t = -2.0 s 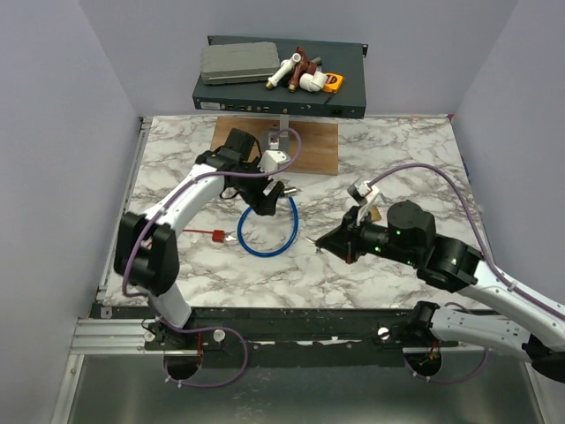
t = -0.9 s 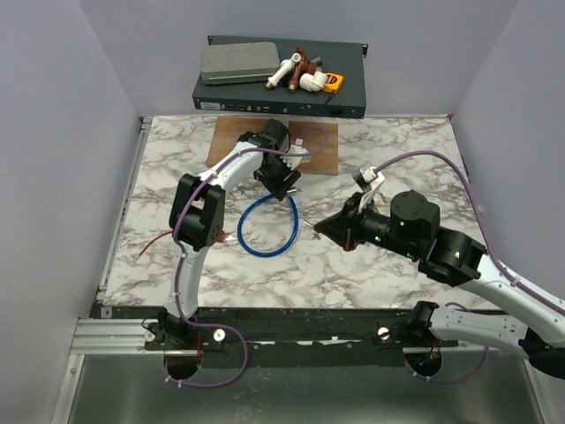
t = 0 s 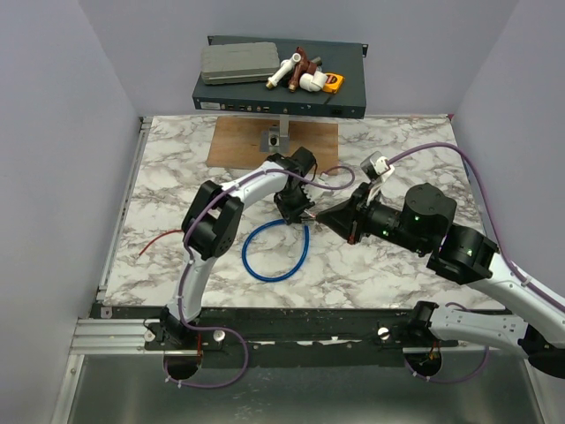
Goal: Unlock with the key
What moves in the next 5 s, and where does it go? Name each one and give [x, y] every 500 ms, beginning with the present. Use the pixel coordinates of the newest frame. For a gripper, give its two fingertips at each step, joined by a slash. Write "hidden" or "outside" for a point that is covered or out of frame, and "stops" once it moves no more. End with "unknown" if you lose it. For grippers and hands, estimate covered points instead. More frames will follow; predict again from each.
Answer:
blue cable lock: [276, 249] [278, 253] [282, 276] [283, 276] [292, 275] [300, 274] [305, 273] [310, 273] [312, 273] [313, 274] [318, 275]
small key with dangling spare: [316, 218] [316, 216] [316, 213] [314, 208] [313, 204] [313, 203] [314, 202] [314, 202] [316, 201] stops
robot's left gripper: [286, 219]/[289, 224] [285, 225]/[291, 235] [294, 244]/[299, 252] [304, 243]/[308, 251] [316, 244]/[319, 252] [320, 241]/[324, 248] [313, 240]/[319, 249] [318, 243]/[320, 245] [325, 242]/[330, 251] [329, 244]/[331, 247] [330, 241]/[335, 253]
robot's right gripper: [317, 214]/[317, 214] [319, 211]/[319, 211] [320, 207]/[320, 207] [319, 203]/[319, 203] [317, 201]/[317, 201] [317, 201]/[318, 201] [318, 200]/[318, 200] [317, 198]/[318, 198] [322, 196]/[322, 196] stops

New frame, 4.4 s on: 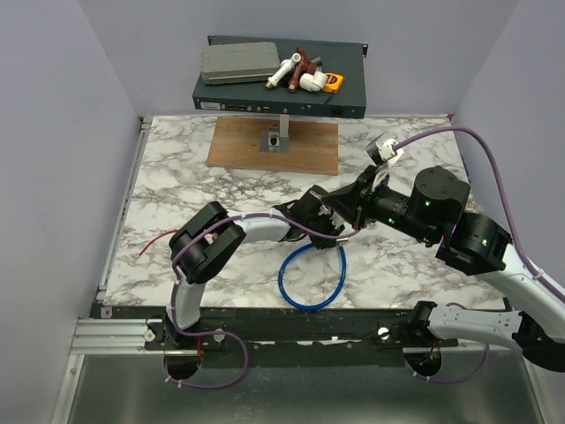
blue cable lock: [313, 274] [318, 274] [324, 273] [331, 271] [338, 269] [324, 274] [308, 280] [282, 261] [253, 245] [232, 250] [236, 249]
small key with dangling spare: [320, 201] [320, 201] [321, 200] [322, 200] [322, 200] [328, 187] [334, 172] [339, 158] [324, 179] [305, 215] [312, 221]
robot's left gripper: [329, 243]/[331, 248] [331, 241]/[336, 252] [328, 247]/[330, 250] [343, 240]/[345, 243] [342, 235]/[348, 254] [340, 240]/[341, 243] [329, 250]/[330, 251] [293, 223]/[294, 225] [242, 214]/[242, 216] [226, 221]/[227, 223] [231, 228]/[231, 230]
robot's right gripper: [323, 195]/[323, 195] [323, 195]/[323, 195] [323, 195]/[323, 195] [324, 195]/[324, 195] [325, 194]/[325, 194] [329, 194]/[329, 194] [327, 179]/[327, 179] [345, 150]/[345, 150] [323, 172]/[323, 171] [307, 210]/[307, 210] [322, 216]/[322, 216]

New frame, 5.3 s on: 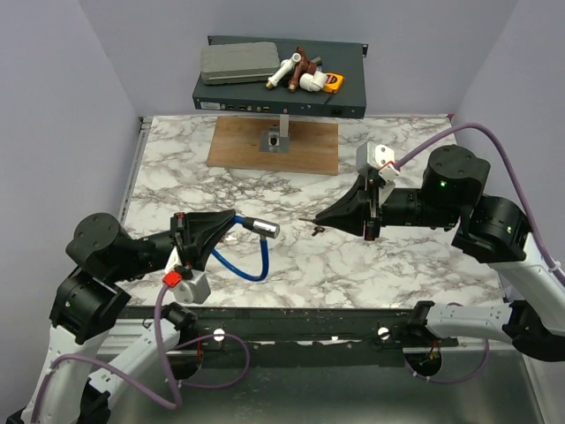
blue cable lock: [241, 245] [240, 234] [235, 233] stops
small key with dangling spare: [313, 225] [302, 227] [295, 229] [292, 230] [291, 230] [290, 228] [291, 224] [291, 223] [290, 226] stops
robot's left gripper: [237, 215]/[237, 217] [231, 203]/[232, 205] [231, 207]/[231, 208] stops
robot's right gripper: [315, 218]/[315, 218] [303, 218]/[303, 218] [295, 223]/[295, 223] [294, 225]/[294, 225] [292, 224]/[292, 223] [290, 222]/[290, 222] [292, 214]/[292, 214] [293, 215]/[293, 215] [293, 220]/[293, 220] [290, 221]/[290, 220] [289, 220]/[289, 220]

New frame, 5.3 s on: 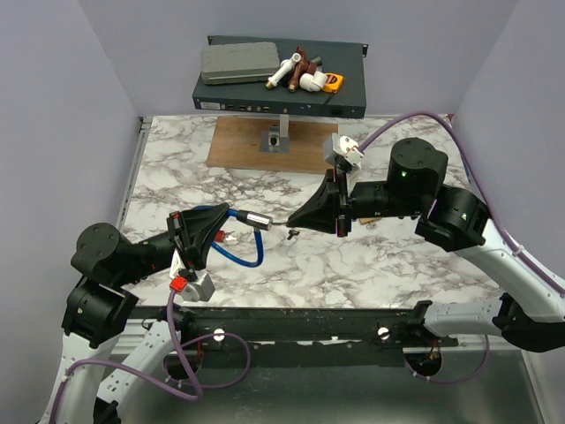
small key with dangling spare: [287, 228] [294, 226] [300, 223] [300, 223] [294, 222] [292, 223] [290, 224] stops
robot's right gripper: [288, 220]/[288, 220] [286, 209]/[286, 209] [299, 215]/[299, 215] [299, 214]/[299, 214] [295, 213]/[295, 212] [292, 213]/[292, 213] [291, 215]/[291, 215] [288, 215]/[288, 215] stops

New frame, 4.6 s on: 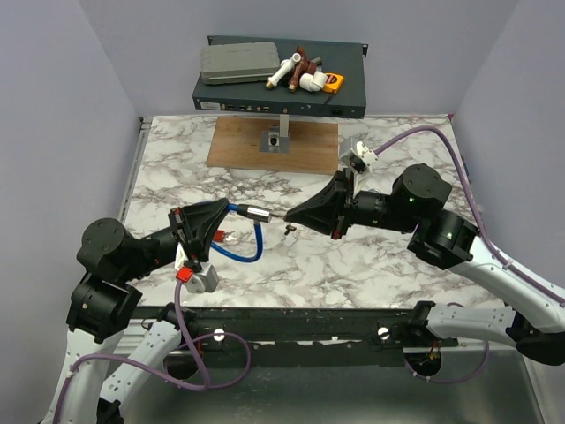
blue cable lock: [233, 230] [234, 234] [238, 243] [248, 252] [251, 245] [249, 242] [248, 241] [247, 240] [246, 239] [245, 238] [241, 234]
small key with dangling spare: [285, 222] [288, 224] [299, 230] [314, 240] [310, 244] [307, 244] [304, 245] [303, 244] [301, 243] [300, 242] [296, 238]
robot's left gripper: [230, 203]/[230, 204] [229, 204]/[230, 206] [234, 221]/[234, 223] [251, 232]/[251, 234] [250, 219]/[251, 220] [249, 218]/[250, 220] [248, 217]/[249, 219] [247, 217]/[247, 218] [247, 217]/[247, 218] [246, 216]/[246, 218] [243, 212]/[244, 214]
robot's right gripper: [286, 214]/[286, 214] [283, 215]/[283, 215] [299, 226]/[299, 226] [316, 231]/[316, 231] [310, 236]/[310, 236] [308, 237]/[308, 237] [305, 236]/[305, 236] [305, 236]/[305, 236] [302, 235]/[302, 235] [301, 231]/[301, 230] [298, 227]/[298, 226]

